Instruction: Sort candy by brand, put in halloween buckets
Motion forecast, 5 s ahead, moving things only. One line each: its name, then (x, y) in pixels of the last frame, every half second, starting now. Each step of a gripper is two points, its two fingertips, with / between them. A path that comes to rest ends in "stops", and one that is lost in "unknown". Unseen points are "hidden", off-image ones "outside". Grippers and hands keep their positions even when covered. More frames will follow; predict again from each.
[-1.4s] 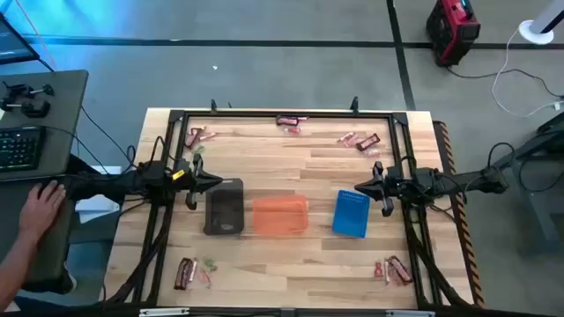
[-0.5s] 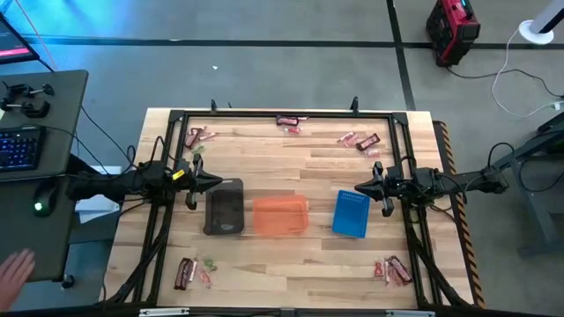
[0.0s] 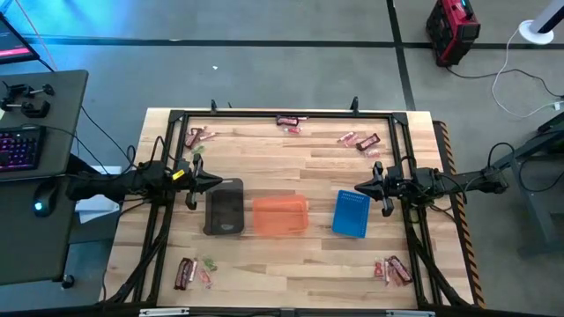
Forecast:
robot's right gripper: (355, 187)/(355, 187) (355, 187)/(355, 187) (355, 188)/(355, 188) (355, 188)/(355, 188) (355, 188)/(355, 188) (355, 187)/(355, 187) (355, 187)/(355, 187) (355, 187)/(355, 187) (355, 188)/(355, 188) (389, 137)/(389, 137) (363, 133)/(364, 132)

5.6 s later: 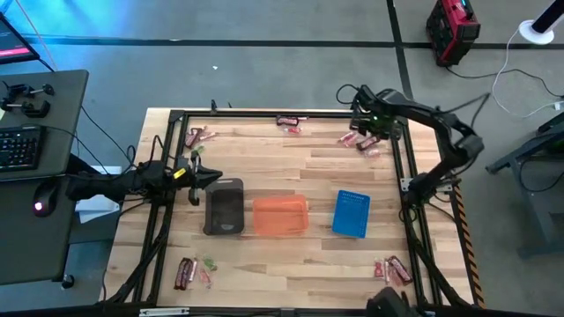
brown Snickers bar: (368, 142) (368, 142) (368, 141) (369, 140) (373, 135) hidden (293, 196) (284, 201) (269, 209) stops
robot's right gripper: (366, 136)/(376, 138) (371, 138)/(380, 142) (369, 135)/(377, 141) (371, 139)/(374, 140) (374, 129)/(374, 129) (346, 141)/(347, 141) (295, 183)/(295, 183) (281, 206)/(282, 204) (276, 198)/(280, 189) (280, 113)/(287, 112) (287, 119)/(287, 119)

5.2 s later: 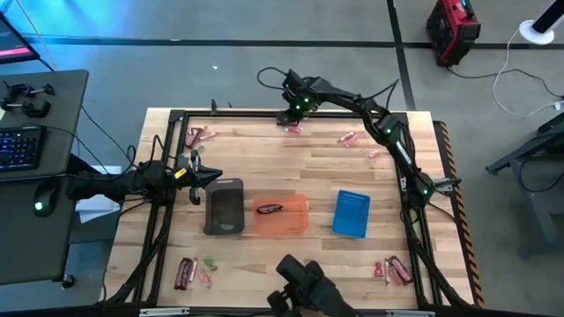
brown Snickers bar: (287, 121) (288, 121) (299, 125) (313, 130) (320, 134) (322, 137) (323, 137) (323, 137) (326, 132) (315, 157) (300, 189)
small pink wrapped candy: (293, 130) (293, 130) (301, 136) (311, 143) (315, 146) stops
robot's right gripper: (289, 122)/(289, 122) (291, 120)/(291, 120) (303, 128)/(303, 128) (320, 132)/(320, 132) (329, 139)/(329, 139) (330, 140)/(330, 140) (327, 140)/(334, 132) (327, 145)/(332, 135) (331, 140)/(332, 138) (313, 143)/(315, 141) (292, 207)/(293, 202)

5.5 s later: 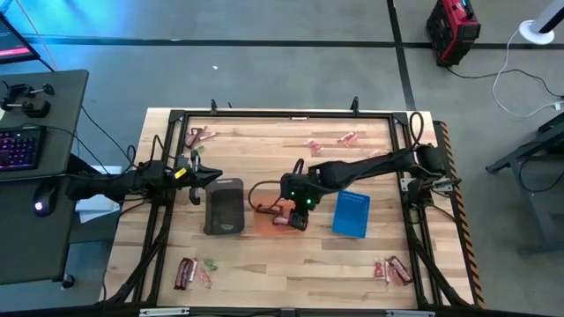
brown Snickers bar: (400, 269) (400, 269) (401, 270) (401, 270) (401, 270) (397, 269) (319, 216) (293, 210) stops
robot's left gripper: (222, 173)/(222, 173) (222, 173)/(222, 173) (222, 173)/(222, 173) (222, 173)/(222, 173) (222, 173)/(222, 173) (222, 173)/(222, 173) (222, 173)/(222, 173) (222, 173)/(222, 173) (222, 173)/(222, 173) (217, 165)/(217, 165) (216, 131)/(217, 132)
robot's right gripper: (293, 219)/(296, 210) (345, 229)/(349, 218) (391, 256)/(395, 245) (395, 264)/(400, 255) (398, 264)/(401, 258) (392, 261)/(392, 260) (307, 218)/(307, 216) (290, 212)/(291, 206) (302, 196)/(304, 181) (336, 182)/(345, 173) (324, 154)/(333, 147)

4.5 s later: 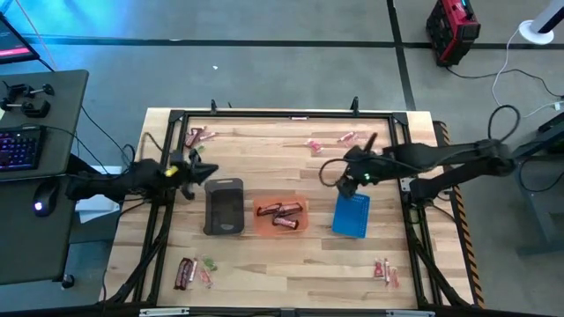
brown Snickers bar: (193, 137) (193, 137) (193, 137) (193, 137) (193, 137) (193, 137) (194, 138) (216, 156) (251, 185) (278, 210) (273, 216)
robot's left gripper: (217, 165)/(217, 165) (216, 131)/(217, 132) (206, 132)/(216, 134) (194, 132)/(204, 133) (192, 133)/(202, 134) (190, 135)/(199, 136) (191, 136)/(198, 138) (196, 128)/(196, 128) (246, 149)/(246, 149) (278, 206)/(279, 207) (259, 218)/(261, 228)
robot's right gripper: (336, 182)/(345, 173) (324, 154)/(333, 147) (320, 144)/(327, 136) (320, 145)/(326, 137) (320, 143)/(326, 135) (320, 141)/(326, 133) (322, 144)/(328, 135) (322, 145)/(328, 135) (320, 142)/(326, 132) (319, 146)/(323, 139) (321, 153)/(327, 146)

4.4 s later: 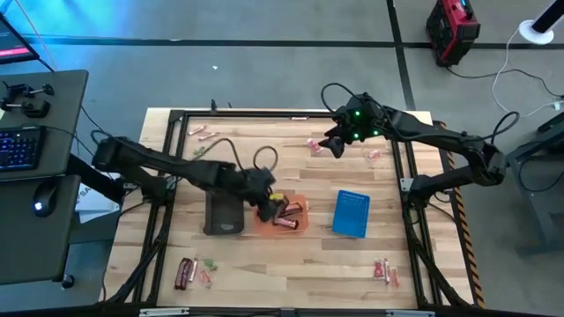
brown Snickers bar: (279, 209) (274, 215) (269, 220) stops
brown Snickers bar: (183, 273) (183, 273) (183, 273) (183, 273) (183, 275) (200, 263) (277, 210) (293, 207) stops
robot's left gripper: (279, 204)/(280, 204) (270, 209)/(272, 217) (198, 255)/(203, 266) (180, 263)/(187, 272) (182, 267)/(185, 272) (209, 255)/(209, 255) (287, 195)/(287, 195) (282, 202)/(285, 209) (267, 207)/(271, 217) stops
robot's right gripper: (319, 144)/(324, 136) (320, 150)/(326, 142) (325, 172)/(331, 164) (326, 176)/(332, 166) (328, 177)/(333, 166) (329, 177)/(334, 166) (326, 167)/(333, 157) (328, 168)/(335, 157) (358, 244)/(363, 233) (382, 269)/(393, 261) (384, 270)/(392, 264)

